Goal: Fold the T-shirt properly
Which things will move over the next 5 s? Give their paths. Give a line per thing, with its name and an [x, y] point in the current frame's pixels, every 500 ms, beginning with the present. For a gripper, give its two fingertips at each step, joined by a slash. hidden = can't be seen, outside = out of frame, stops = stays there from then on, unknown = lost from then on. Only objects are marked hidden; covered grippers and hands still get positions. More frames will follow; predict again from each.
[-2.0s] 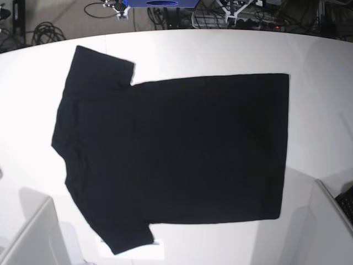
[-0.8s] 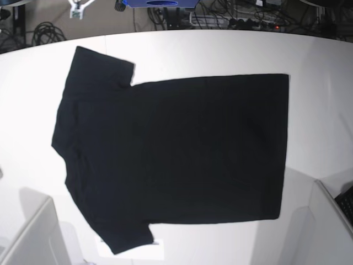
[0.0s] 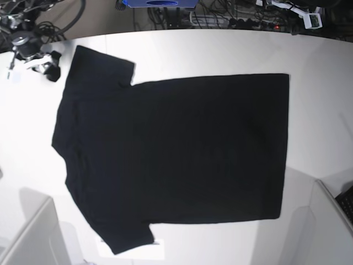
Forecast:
black T-shirt: [167, 150] [167, 150] [167, 150] [167, 150] [167, 150] [168, 151] [168, 151] [176, 133] [180, 127] [181, 137] [182, 147]
robot's left gripper: [292, 35]/[292, 35] [305, 49]/[288, 54] [303, 54]/[290, 59] [298, 57]/[289, 63] [292, 74]/[284, 81] [286, 84]/[279, 91] [272, 85]/[272, 85] [293, 73]/[292, 73] [288, 75]/[288, 76] [291, 102]/[291, 102] [295, 115]/[295, 115]
robot's right gripper: [51, 82]/[39, 74] [58, 80]/[50, 70] [70, 82]/[61, 75] [78, 82]/[69, 76] [80, 74]/[80, 74] [84, 75]/[84, 75] [83, 75]/[83, 75] [79, 56]/[79, 56] [78, 81]/[78, 81] [74, 111]/[74, 111] [87, 135]/[86, 135]

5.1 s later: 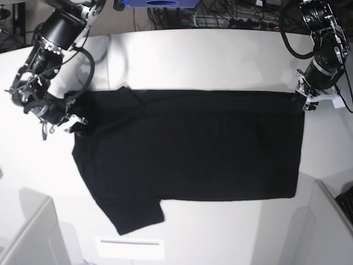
black T-shirt: [182, 149] [182, 151] [182, 152] [184, 153] [183, 153] [183, 153] [183, 153] [183, 153] [183, 153] [183, 147] [183, 122]
robot's left gripper: [295, 114]/[295, 114] [298, 126]/[298, 126] [299, 131]/[299, 132] [302, 132]/[302, 133] [303, 136]/[303, 136] [313, 130]/[308, 149] [314, 96]/[309, 114] [313, 103]/[308, 122] [310, 104]/[307, 114] [301, 103]/[301, 103] [308, 66]/[307, 66]
robot's right gripper: [87, 137]/[87, 137] [90, 144]/[90, 144] [91, 154]/[91, 154] [103, 156]/[103, 155] [100, 154]/[100, 154] [74, 146]/[66, 140] [76, 104]/[70, 96] [70, 107]/[66, 94] [76, 114]/[73, 101] [75, 102]/[75, 101] [71, 71]/[70, 70]

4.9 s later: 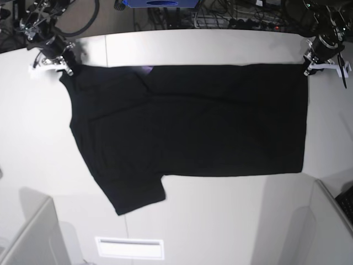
black T-shirt: [183, 125] [183, 109] [181, 105] stops
robot's left gripper: [308, 74]/[308, 75] [307, 57]/[307, 58] [308, 57]/[307, 58] [320, 52]/[314, 60] [343, 75]/[331, 91] [340, 82]/[326, 98] [342, 82]/[329, 98] [346, 93]/[332, 109] [330, 146]/[312, 158] [314, 154]/[293, 161] [306, 156]/[291, 161]
robot's right gripper: [71, 77]/[71, 76] [69, 59]/[69, 58] [69, 54]/[69, 54] [67, 60]/[60, 49] [71, 110]/[62, 102] [93, 185]/[80, 176] [102, 179]/[88, 173] [100, 173]/[99, 173] stops

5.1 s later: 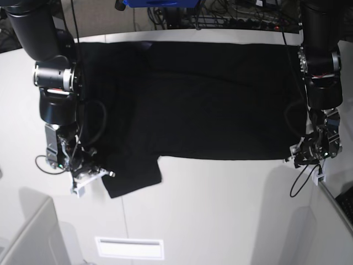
black T-shirt: [181, 105] [181, 104] [180, 100] [179, 91] [180, 85] [183, 81] [186, 77] [188, 74] [191, 72] stops
robot's left gripper: [303, 157]/[292, 161] [297, 160]/[296, 160] [305, 150]/[305, 150] [315, 113]/[315, 113] [314, 112]/[314, 112] [318, 101]/[317, 101] [317, 85]/[316, 85] [327, 93]/[327, 93] [324, 75]/[323, 75] [326, 76]/[322, 75] [334, 78]/[324, 78]
robot's right gripper: [101, 172]/[100, 172] [99, 172]/[98, 172] [96, 176]/[96, 176] [93, 151]/[92, 151] [78, 135]/[77, 135] [71, 112]/[71, 112] [82, 82]/[81, 82] [75, 86]/[75, 86] [83, 75]/[83, 75] [86, 72]/[83, 72] [83, 79]/[75, 78]

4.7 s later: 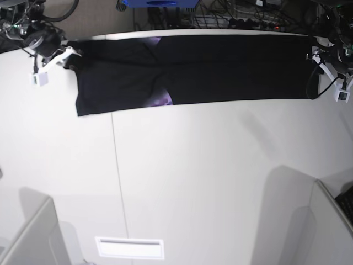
black T-shirt: [192, 72] [192, 72] [190, 85] [186, 94] [186, 94] [186, 94] [187, 94] [187, 93] [187, 93] [179, 93] [171, 93]
robot's left gripper: [336, 75]/[315, 71] [319, 71]/[319, 71] [294, 72]/[294, 72] [293, 101]/[293, 101] [335, 97]/[335, 97] [324, 95]/[303, 101] [309, 102]/[299, 105] [317, 99]/[316, 99] [256, 110]/[255, 109] [211, 102]/[209, 102] [205, 101]/[204, 101]
robot's right gripper: [79, 73]/[73, 71] [85, 87]/[85, 87] [91, 86]/[91, 86] [86, 97]/[85, 97] [86, 116]/[86, 116] [88, 114]/[87, 114] [88, 112]/[88, 112] [88, 113]/[87, 113] [90, 116]/[90, 116] stops

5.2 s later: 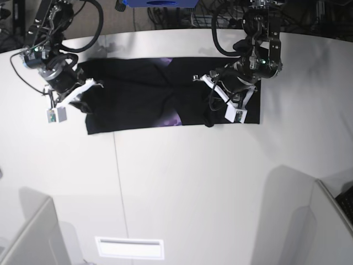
black T-shirt: [171, 93] [171, 93] [171, 93] [171, 93] [171, 93] [172, 93] [172, 93] [166, 96] [158, 99] [159, 103] [177, 103]
robot's left gripper: [205, 101]/[203, 101] [190, 100]/[177, 96] [199, 100]/[199, 100] [214, 78]/[214, 78] [309, 80]/[309, 80] [314, 73]/[314, 73] [291, 79]/[291, 79] [274, 90]/[274, 90] [232, 101]/[232, 101] [211, 110]/[211, 110] [219, 102]/[219, 102]
robot's right gripper: [89, 116]/[89, 116] [89, 116]/[89, 116] [89, 115]/[89, 115] [88, 121]/[88, 121] [105, 120]/[84, 119] [96, 110]/[79, 108] [104, 109]/[90, 105] [110, 102]/[101, 101] [92, 108]/[90, 108] [121, 116]/[118, 116] [167, 111]/[164, 111]

